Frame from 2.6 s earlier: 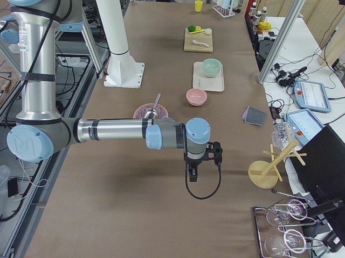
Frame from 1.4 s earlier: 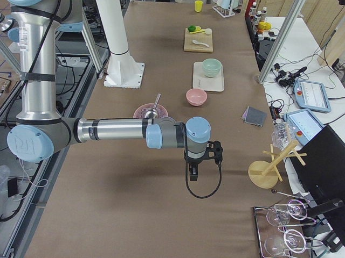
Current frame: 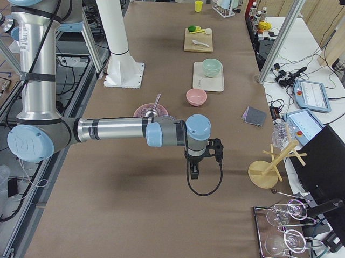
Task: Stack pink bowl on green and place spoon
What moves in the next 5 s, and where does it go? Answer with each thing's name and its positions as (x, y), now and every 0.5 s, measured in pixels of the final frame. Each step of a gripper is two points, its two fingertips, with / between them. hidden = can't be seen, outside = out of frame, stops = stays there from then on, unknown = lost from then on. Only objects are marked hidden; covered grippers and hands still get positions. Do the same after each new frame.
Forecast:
small pink bowl: (196, 97) (196, 97) (196, 97) (196, 97) (196, 97) hidden hidden hidden (201, 91) hidden hidden
robot's left gripper: outside outside/(199, 0) outside/(203, 2) (208, 1)/(207, 6) (209, 14)/(206, 18) (209, 23)/(207, 26) (209, 26)/(207, 30) (209, 27)/(207, 30) (208, 31)/(205, 35) (205, 39)/(201, 44) (205, 40)/(201, 46)
robot's right gripper: (192, 157)/(193, 175) (198, 148)/(202, 166) (205, 139)/(211, 155) (210, 111)/(214, 125) (203, 95)/(206, 107) (193, 96)/(196, 107) (193, 105)/(195, 113) (197, 107)/(198, 107) (201, 102)/(201, 103) (203, 97)/(203, 97) (205, 93)/(205, 93)

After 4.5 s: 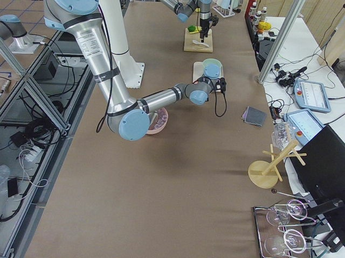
small pink bowl: hidden hidden hidden hidden hidden hidden hidden (218, 53) (216, 56) (214, 59) (212, 63)
white spoon: (201, 43) (201, 43) (201, 43) (201, 42) (202, 41) (204, 38) (206, 35) (208, 32) stops
robot's left gripper: (205, 39)/(201, 44) (205, 40)/(201, 46) (204, 43)/(201, 48) (203, 46)/(200, 50) (202, 45)/(202, 46) (205, 39)/(205, 39) (209, 34)/(209, 34) stops
robot's right gripper: (203, 97)/(203, 97) (205, 93)/(205, 93) (207, 86)/(207, 86) (209, 81)/(209, 82) (210, 79)/(210, 80) (210, 77)/(210, 78) (212, 70)/(212, 71) (216, 64)/(216, 64) (215, 65)/(215, 65) (213, 66)/(213, 67) (211, 66)/(211, 66)

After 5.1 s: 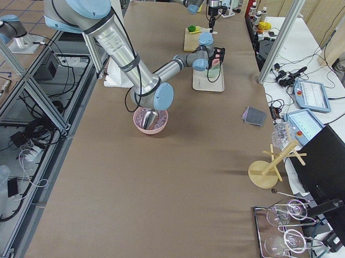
robot's left gripper: (210, 34)/(210, 34) (210, 34)/(210, 34) (210, 34)/(209, 34) (210, 34)/(210, 35) (210, 34)/(210, 35) (210, 34)/(210, 35) (216, 34)/(216, 34) (223, 45)/(223, 45) (223, 57)/(223, 57) (222, 59)/(222, 59) (221, 53)/(222, 55)
robot's right gripper: (211, 66)/(211, 67) (209, 68)/(209, 68) (209, 67)/(209, 68) (210, 67)/(210, 68) (212, 65)/(211, 68) (214, 64)/(213, 68) (220, 56)/(217, 67) (222, 63)/(219, 77) (221, 68)/(220, 81) stops

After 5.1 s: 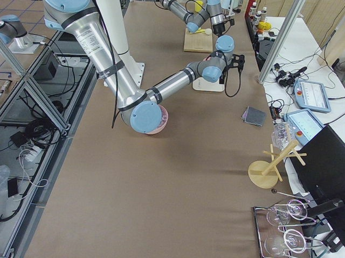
robot's left gripper: (222, 52)/(222, 54) (230, 25)/(229, 28) (229, 8)/(227, 12) (223, 6)/(221, 12) (216, 7)/(214, 11) (210, 0)/(209, 5) outside/(203, 1) outside/(201, 1) stops
robot's right gripper: (223, 68)/(221, 82) (229, 88)/(229, 102) (225, 125)/(229, 141) (218, 150)/(221, 166) (208, 158)/(212, 174) (201, 149)/(203, 167) (194, 148)/(196, 166) (193, 154)/(195, 172) (195, 155)/(197, 173) stops

